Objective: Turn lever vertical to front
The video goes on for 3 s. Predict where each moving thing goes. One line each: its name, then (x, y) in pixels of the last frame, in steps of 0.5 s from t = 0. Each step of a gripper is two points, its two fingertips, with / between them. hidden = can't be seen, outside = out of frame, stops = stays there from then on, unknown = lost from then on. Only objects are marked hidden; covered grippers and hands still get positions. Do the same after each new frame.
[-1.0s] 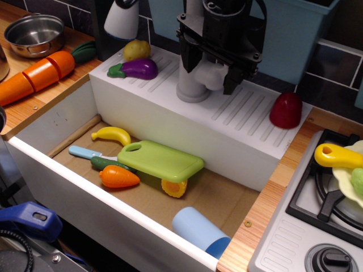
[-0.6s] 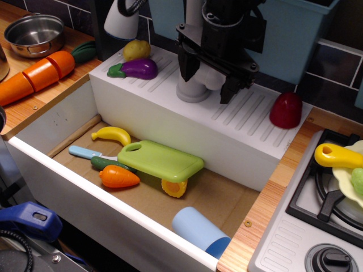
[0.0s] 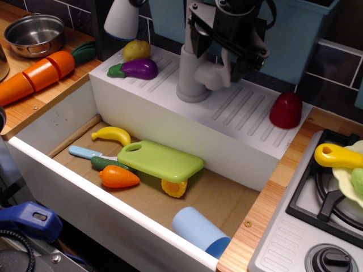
gray faucet lever: (220, 71) (220, 71) (220, 71) (220, 71) (216, 75) (211, 82) (209, 90)
black robot gripper: (198, 57)/(234, 82) (210, 50)/(241, 75) (216, 48)/(238, 65) (218, 53)/(232, 60) (210, 67)/(222, 73) (200, 92)/(212, 96) (196, 110)/(208, 113)

